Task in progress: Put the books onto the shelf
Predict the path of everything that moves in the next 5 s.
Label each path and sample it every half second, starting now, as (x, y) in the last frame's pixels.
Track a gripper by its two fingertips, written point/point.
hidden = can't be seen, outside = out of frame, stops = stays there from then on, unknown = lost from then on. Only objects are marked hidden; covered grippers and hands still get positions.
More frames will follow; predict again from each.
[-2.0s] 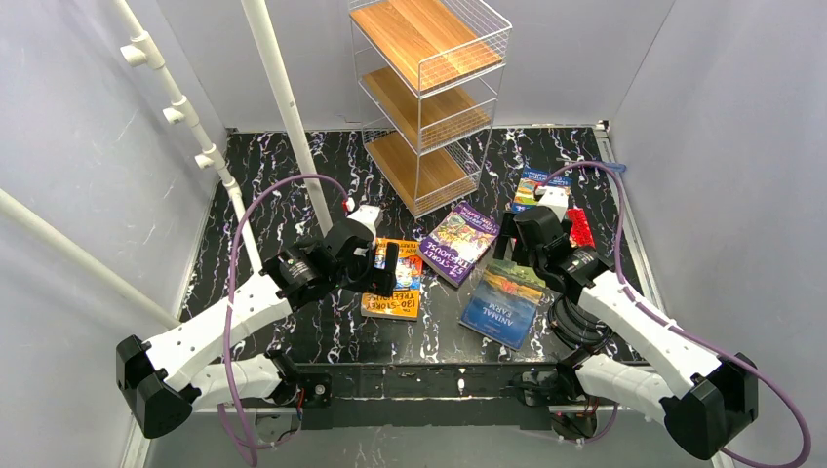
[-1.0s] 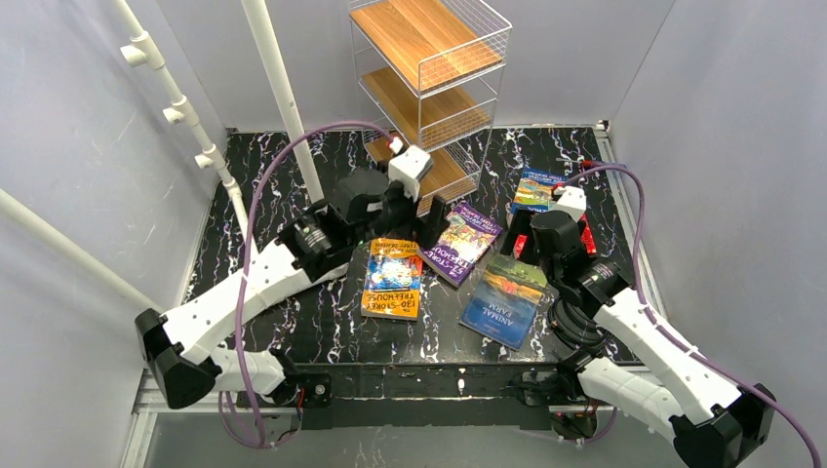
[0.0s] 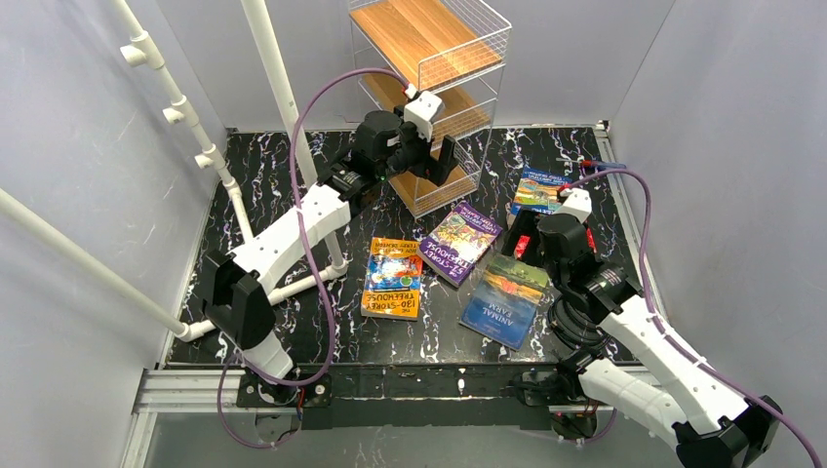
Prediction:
white wire shelf with wooden tiers: (429, 105) (429, 105) (429, 105) (428, 105) (427, 106) (428, 106) (437, 108) (449, 107) (457, 107) stops
purple Treehouse book: (459, 243) (459, 243) (459, 243) (459, 243) (459, 243) (459, 243) (460, 244) (475, 253) (482, 255) stops
robot's left gripper: (424, 139)/(455, 159) (440, 147)/(447, 151) (453, 153)/(454, 153) (402, 134)/(435, 148) (394, 130)/(426, 145) (422, 138)/(435, 145) (439, 142)/(441, 143) (489, 146)/(491, 147) (505, 150)/(535, 165) (429, 197)/(467, 222) (385, 240)/(422, 263)
robot's right gripper: (506, 235)/(544, 244) (508, 236)/(545, 245) (508, 237)/(545, 247) (508, 238)/(544, 248) (508, 240)/(544, 249) (509, 239)/(545, 250) (509, 239)/(545, 250) (518, 241)/(555, 252) (531, 244)/(568, 256) (505, 214)/(544, 221) (481, 150)/(514, 155)

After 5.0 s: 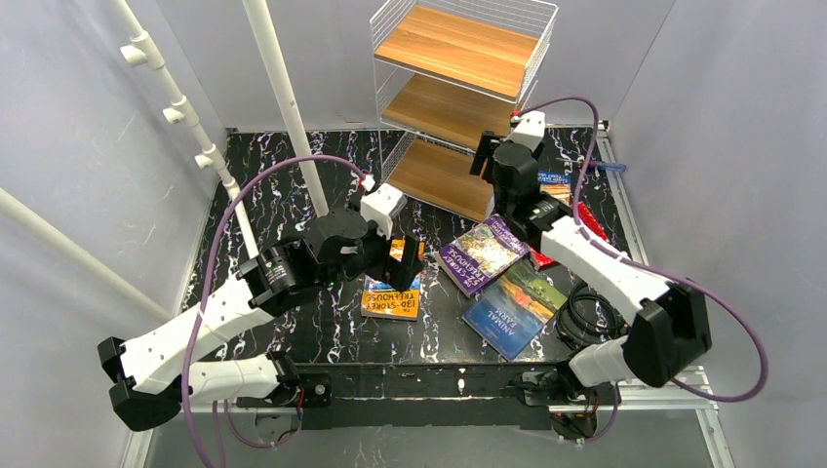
white wire shelf with wooden tiers: (457, 107) (462, 106) (469, 105) (472, 110) stops
robot's left gripper: (385, 240)/(422, 264) (384, 241)/(421, 264) (389, 244)/(425, 267) (395, 247)/(430, 272) (395, 249)/(430, 273) (398, 248)/(433, 272) (396, 248)/(431, 271) (394, 251)/(429, 274) (391, 256)/(426, 278) (374, 272)/(412, 288) (350, 294)/(386, 297)
robot's right gripper: (482, 149)/(513, 155) (507, 142)/(507, 142) (527, 138)/(527, 138) (529, 144)/(529, 144) (525, 140)/(552, 137) (525, 130)/(542, 132) (538, 131)/(538, 131) (546, 130)/(546, 130) (523, 131)/(554, 128) (562, 158)/(598, 169) (518, 232)/(546, 245)

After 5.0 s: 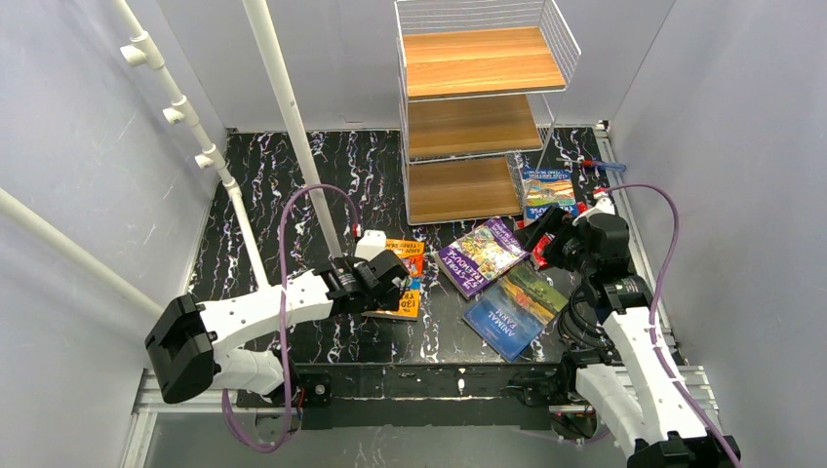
orange 130-Storey Treehouse book: (393, 278) (393, 278) (406, 272) (403, 287) (403, 297) (401, 298) (396, 300) (385, 304) (374, 309) (376, 313) (415, 270)
robot's left gripper: (349, 294)/(386, 297) (354, 297)/(386, 293) (379, 285)/(381, 285) (377, 295)/(378, 294) (379, 306)/(381, 305) (380, 306)/(382, 306) (379, 304)/(381, 303) (362, 319)/(363, 318) (352, 336)/(353, 335) (351, 336)/(353, 335) (313, 296)/(342, 288)
robot's right gripper: (515, 232)/(542, 246) (484, 259)/(511, 268) (477, 265)/(503, 274) (437, 289)/(463, 298) (417, 298)/(439, 312) (413, 292)/(428, 306) (411, 293)/(419, 303) (399, 300)/(406, 312) (388, 300)/(393, 307) (387, 310)/(389, 313) (425, 272)/(428, 272)

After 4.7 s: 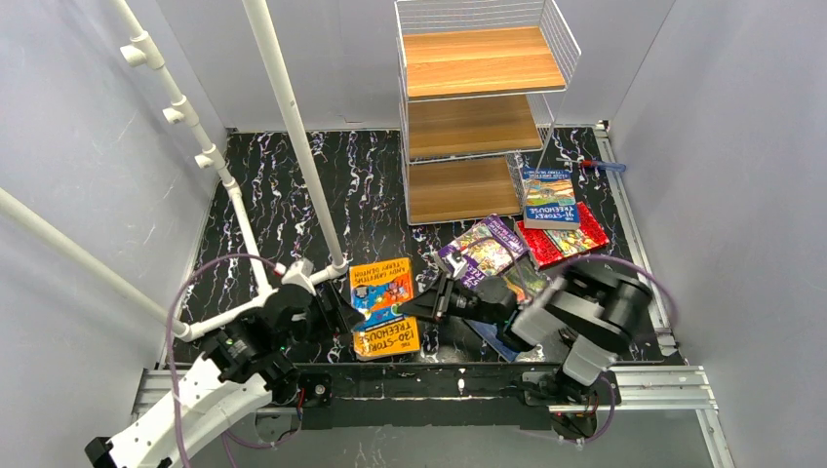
orange 130-Storey Treehouse book: (384, 308) (443, 237) (507, 113) (503, 72) (514, 50) (524, 32) (504, 45) (499, 53) (496, 56) (496, 60) (495, 64)
robot's left gripper: (339, 324)/(362, 315) (299, 288)/(334, 280) (302, 288)/(337, 280) (306, 291)/(340, 283) (311, 291)/(344, 284) (313, 291)/(348, 284) (319, 289)/(354, 283) (320, 289)/(355, 282) (317, 289)/(352, 283) stops
robot's right gripper: (398, 306)/(399, 308) (458, 239)/(462, 239) (512, 123)/(517, 126) (490, 86)/(494, 94) (506, 47)/(507, 56) (518, 42)/(518, 51) (498, 57)/(497, 66) (503, 38)/(497, 72) (496, 38)/(490, 78) (500, 42)/(493, 82) (503, 49)/(496, 88)

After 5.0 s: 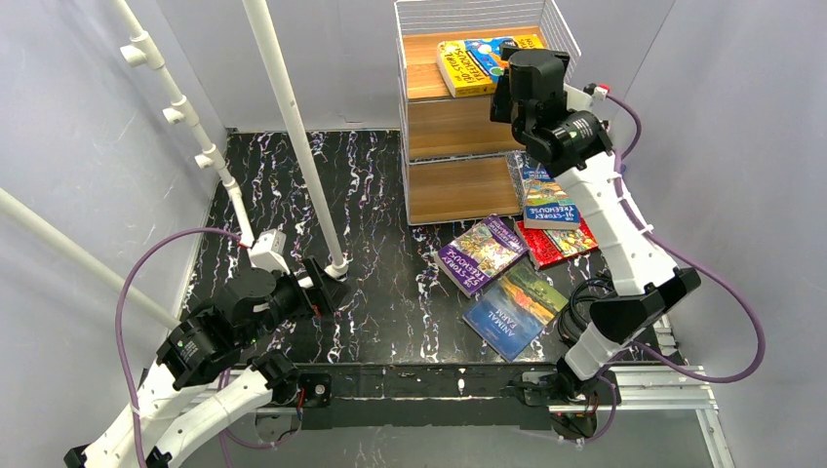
robot's left gripper: (315, 291)/(349, 285) (316, 291)/(350, 285) (317, 292)/(351, 286) (320, 291)/(354, 285) (320, 291)/(354, 285) (320, 291)/(354, 285) (320, 291)/(354, 285) (320, 291)/(354, 285) (319, 291)/(353, 285) (319, 291)/(353, 286) (352, 295)/(388, 297)
robot's right gripper: (503, 49)/(495, 88) (502, 64)/(496, 104) (501, 74)/(500, 116) (501, 93)/(512, 129) (508, 78)/(531, 80) (489, 97)/(508, 96) (486, 92)/(505, 91) (483, 87)/(501, 86) (478, 88)/(496, 88) (480, 100)/(501, 100) (512, 255)/(547, 261)

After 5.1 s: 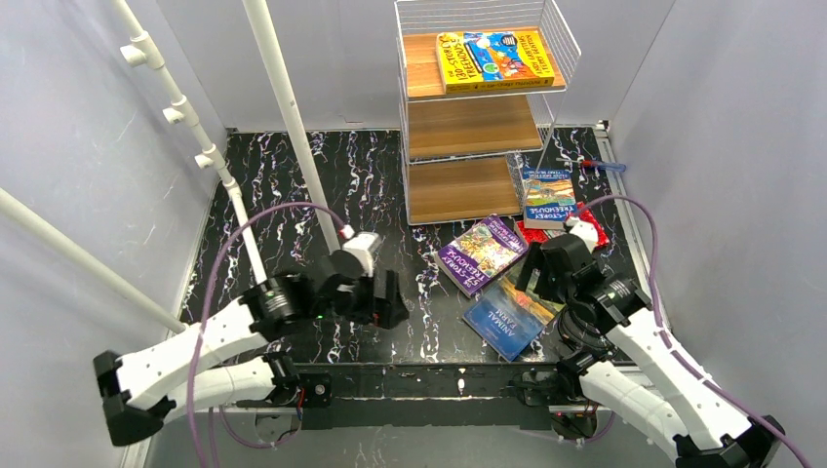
blue Animal Farm book: (514, 310) (514, 310) (511, 308) (512, 308) (512, 308) (510, 309) (492, 247) (484, 239) (477, 234) (476, 239) (482, 230)
robot's left gripper: (371, 304)/(406, 312) (422, 309)/(457, 323) (455, 302)/(484, 312) (469, 308)/(480, 312) (483, 311)/(492, 312) (488, 311)/(490, 311) (458, 262)/(459, 262) (444, 255)/(445, 255) (440, 254)/(441, 254) (428, 251)/(440, 254) (387, 231)/(414, 241)
robot's right gripper: (519, 278)/(556, 288) (524, 312)/(555, 335) (518, 303)/(544, 328) (518, 298)/(540, 324) (521, 298)/(543, 324) (523, 301)/(546, 328) (538, 238)/(565, 258) (482, 236)/(498, 247) (480, 238)/(483, 243) (484, 240)/(485, 241) (489, 237)/(489, 238)

